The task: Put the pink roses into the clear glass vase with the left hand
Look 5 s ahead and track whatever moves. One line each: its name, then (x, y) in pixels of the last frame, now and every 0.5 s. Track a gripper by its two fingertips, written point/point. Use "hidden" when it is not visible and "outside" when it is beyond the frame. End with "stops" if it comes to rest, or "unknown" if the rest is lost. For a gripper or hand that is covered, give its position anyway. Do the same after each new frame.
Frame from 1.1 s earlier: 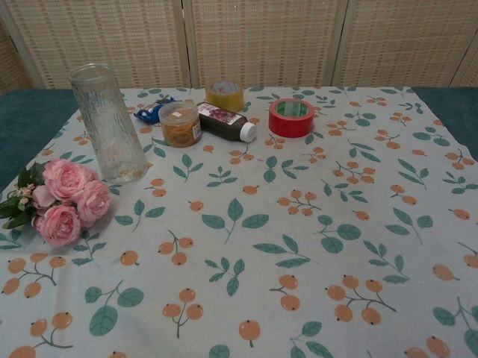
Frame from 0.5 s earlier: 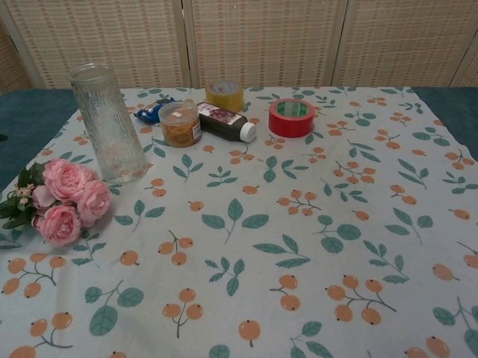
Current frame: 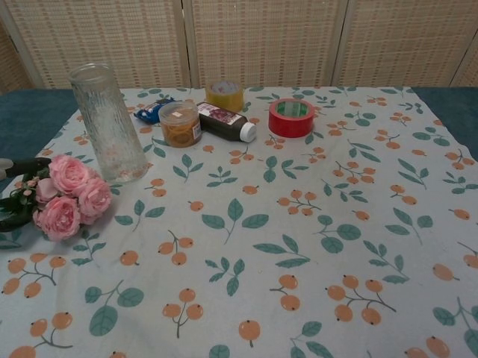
pink rose bouquet: (55, 198) (53, 194) hidden hidden (17, 12) (66, 20) (91, 24) (96, 19) (99, 33) (78, 43) (76, 42)
robot gripper: (51, 161)/(34, 216) (50, 166)/(40, 199) outside outside outside outside outside (91, 4)/(95, 10) (90, 21)/(98, 41) (57, 16)/(87, 81) outside

